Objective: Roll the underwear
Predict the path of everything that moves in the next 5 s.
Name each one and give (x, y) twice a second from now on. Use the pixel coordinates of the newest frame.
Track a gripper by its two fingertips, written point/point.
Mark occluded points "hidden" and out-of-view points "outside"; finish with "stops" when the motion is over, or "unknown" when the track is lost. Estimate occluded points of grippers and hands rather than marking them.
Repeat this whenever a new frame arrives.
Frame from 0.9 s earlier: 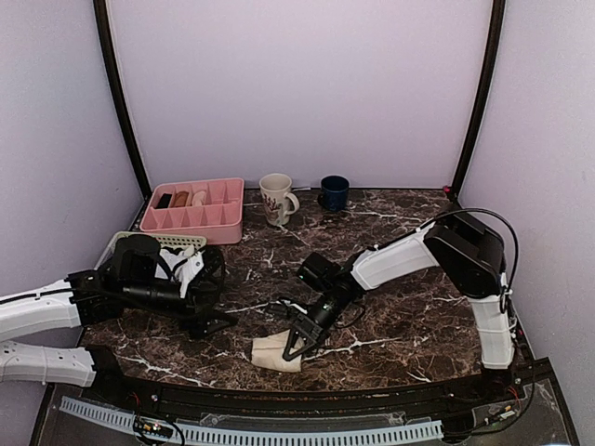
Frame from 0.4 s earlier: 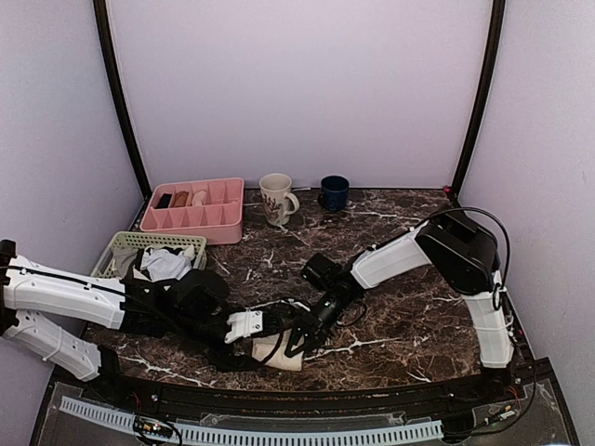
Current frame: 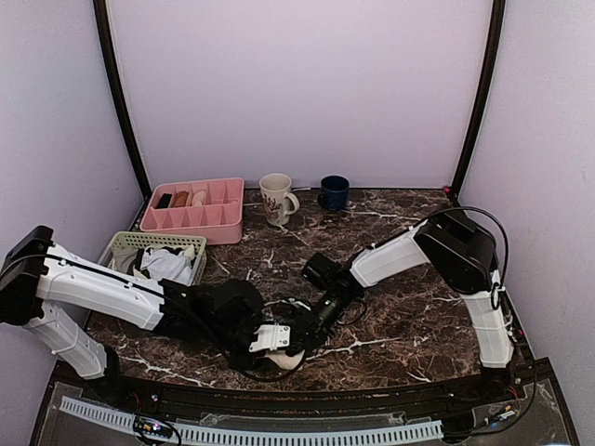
robot's left gripper: (278, 347)/(276, 367) (283, 347)/(283, 352) (285, 348)/(285, 350) (284, 347)/(285, 347) (283, 346)/(283, 347) (266, 320)/(269, 327) (239, 280)/(246, 298) (258, 332)/(257, 359) (276, 335)/(273, 361) (281, 335)/(277, 358) (278, 335)/(276, 350)
robot's right gripper: (291, 354)/(292, 355) (298, 344)/(305, 345) (323, 340)/(329, 328) (300, 363)/(301, 341) (295, 357)/(296, 344) (290, 356)/(291, 353) (287, 350)/(288, 348) (289, 342)/(291, 342) (290, 341)/(292, 342) (292, 340)/(294, 340) (293, 331)/(302, 333)

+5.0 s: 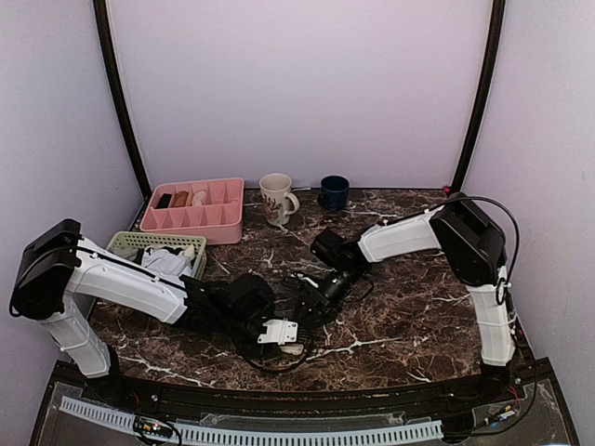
cream underwear: (282, 345) (264, 290) (209, 173) (195, 181) (202, 192) (210, 197) (209, 199) hidden hidden (211, 205) (212, 204)
robot's left gripper: (278, 335)/(276, 350) (257, 289)/(261, 300) (196, 170)/(207, 172) (190, 173)/(200, 175) (199, 185)/(208, 186) (207, 190)/(216, 191) (207, 195)/(215, 195) (210, 205)/(218, 205) (208, 214)/(216, 214) (203, 204)/(221, 204) (197, 185)/(222, 187)
robot's right gripper: (294, 328)/(304, 330) (313, 270)/(333, 272) (363, 209)/(386, 211) (379, 208)/(407, 215) (366, 211)/(393, 221) (364, 212)/(391, 223) (368, 212)/(394, 224) (366, 214)/(392, 226) (366, 214)/(392, 226) (366, 212)/(392, 225) (366, 207)/(391, 220)

